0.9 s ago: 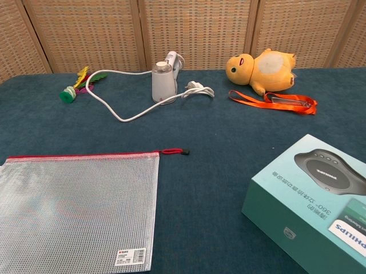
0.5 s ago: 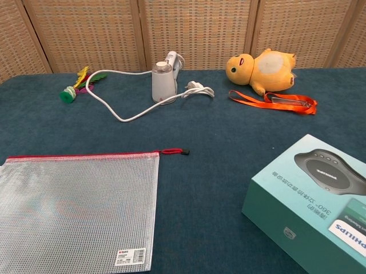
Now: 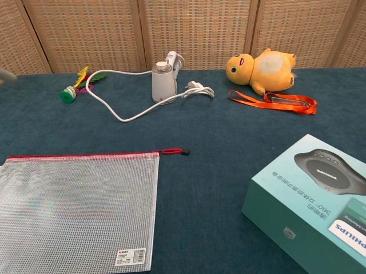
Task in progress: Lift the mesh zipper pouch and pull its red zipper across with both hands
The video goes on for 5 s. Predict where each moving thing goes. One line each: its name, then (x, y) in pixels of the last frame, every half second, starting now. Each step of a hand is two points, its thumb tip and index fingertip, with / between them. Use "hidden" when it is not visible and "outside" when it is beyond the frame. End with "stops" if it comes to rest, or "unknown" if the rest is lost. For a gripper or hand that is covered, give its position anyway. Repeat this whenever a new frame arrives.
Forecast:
mesh pouch with red zipper: (69, 211) (69, 211) (69, 211) (69, 211) (69, 211) (69, 211) (79, 202) (99, 187) (115, 176) (123, 174) (129, 172)
left robot hand: (15, 79)/(0, 43) (118, 143)/(138, 111) (162, 150)/(171, 137) (172, 151)/(178, 144) (177, 154)/(179, 149) (176, 149)/(177, 146) (167, 115)/(168, 112) (161, 77)/(161, 73) (170, 60)/(171, 55) (179, 60)/(179, 55) (186, 60)/(185, 56)
right robot hand: outside outside outside outside outside outside outside (365, 71)/(341, 41) (275, 101)/(256, 82) (211, 110)/(204, 101) (181, 105)/(184, 96)

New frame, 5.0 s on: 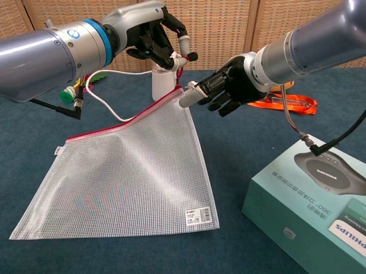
mesh pouch with red zipper: (129, 172) (132, 171) (135, 162) (147, 148) (157, 125) (170, 110) (178, 106) (176, 108) (146, 168) stops
left robot hand: (186, 60)/(185, 56) (187, 59)/(186, 54) (175, 61)/(175, 57) (144, 66)/(145, 62) (103, 69)/(106, 64) (66, 71)/(70, 67) (46, 70)/(49, 66) (46, 70)/(49, 66) (42, 72)/(54, 19) outside outside
right robot hand: (181, 105)/(184, 96) (179, 100)/(182, 95) (184, 89)/(187, 86) (197, 71)/(200, 68) (213, 46)/(216, 43) (233, 36)/(237, 32) (247, 37)/(250, 33) (248, 43)/(252, 39) (277, 58)/(281, 24) (339, 73)/(327, 13) outside

